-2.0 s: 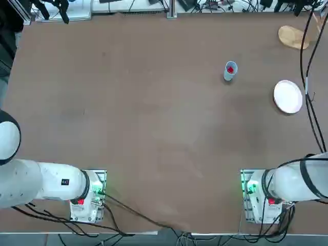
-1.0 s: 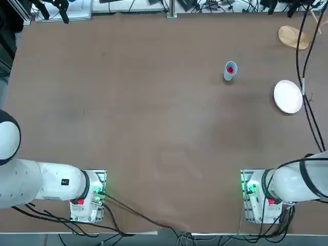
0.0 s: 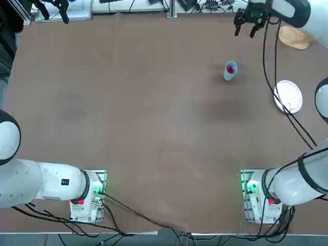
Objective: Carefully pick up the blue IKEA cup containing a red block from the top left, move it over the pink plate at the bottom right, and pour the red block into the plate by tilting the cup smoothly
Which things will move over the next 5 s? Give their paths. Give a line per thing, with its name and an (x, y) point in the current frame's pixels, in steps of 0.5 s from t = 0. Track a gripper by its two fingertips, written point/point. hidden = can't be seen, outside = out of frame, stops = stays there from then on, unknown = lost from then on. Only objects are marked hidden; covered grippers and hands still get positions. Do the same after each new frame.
right gripper: (236, 35)/(252, 37) (230, 52)/(244, 52) (227, 58)/(241, 58) (224, 62)/(238, 63) (221, 65)/(235, 65) (220, 67)/(233, 67) (219, 68)/(232, 69) (219, 69)/(232, 69) (219, 70)/(232, 70) (220, 71)/(232, 71) (221, 72)/(231, 72)

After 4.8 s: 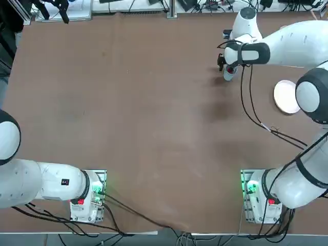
light blue cup: (231, 71) (231, 71) (231, 71) (231, 71) (231, 71) (231, 71) (232, 71) (232, 71) (235, 69) (247, 68) (260, 66)
red block: (230, 70) (230, 70) (230, 70) (230, 70) (230, 70) (230, 70) (231, 71) (232, 71) (234, 69) (247, 67) (260, 65)
right gripper: (220, 71)/(232, 71) (222, 73)/(231, 73) (223, 74)/(230, 73) (223, 74)/(229, 73) (223, 73)/(228, 73) (223, 72)/(228, 72) (225, 72)/(227, 72) (225, 71)/(227, 71) (228, 69)/(230, 69) (240, 66)/(242, 66) (253, 64)/(255, 64)

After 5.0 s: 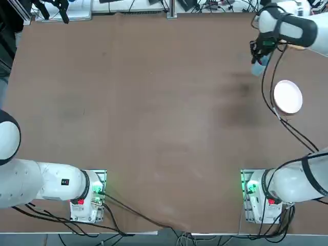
light blue cup: (260, 66) (276, 73) (283, 77) (288, 81) (289, 87) (286, 91) (288, 89) (287, 88) (284, 92) stops
right gripper: (253, 64)/(255, 64) (269, 70)/(271, 71) (276, 75)/(278, 76) (281, 80)/(282, 80) (282, 85)/(284, 85) (283, 87)/(284, 88) (287, 84)/(288, 85) (288, 84)/(289, 85) (286, 86)/(286, 87) (287, 86)/(288, 87) (289, 87)/(289, 88)

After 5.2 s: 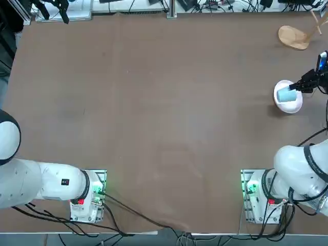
light blue cup: (286, 94) (287, 93) (287, 93) (287, 95) (288, 95) (289, 96) (289, 96) (291, 95) (293, 94) (293, 93) (290, 86)
red block: hidden hidden hidden hidden hidden hidden hidden hidden (291, 103) (294, 97) (294, 96)
right gripper: (290, 87)/(290, 88) (291, 85)/(292, 86) (291, 85)/(292, 86) (291, 87)/(291, 88) (293, 88)/(293, 89) (294, 89)/(294, 90) (294, 89)/(295, 90) (296, 88)/(297, 89) (299, 87)/(299, 88) (298, 86)/(299, 87) (295, 79)/(296, 80)

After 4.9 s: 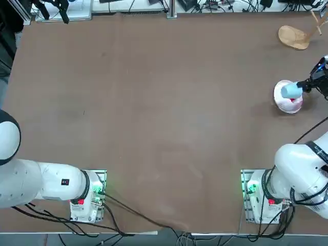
light blue cup: (292, 91) (285, 73) (273, 64) (262, 64) (256, 64) (251, 64) (245, 67) (239, 70) (233, 74) stops
right gripper: (297, 84)/(298, 85) (289, 65)/(289, 66) (273, 56)/(274, 57) (259, 58)/(260, 58) (252, 59)/(253, 59) (244, 59)/(246, 59) (238, 62)/(240, 62) (232, 66)/(234, 67) (226, 71)/(228, 71) (225, 70)/(229, 72) (224, 64)/(232, 67)

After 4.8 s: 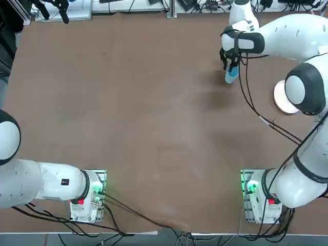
right gripper: (224, 70)/(230, 72) (224, 57)/(233, 61) (224, 45)/(236, 51) (237, 28)/(251, 32) (260, 21)/(276, 23) (265, 19)/(283, 22) (265, 16)/(283, 21) (268, 17)/(287, 21) (269, 16)/(287, 20) stops

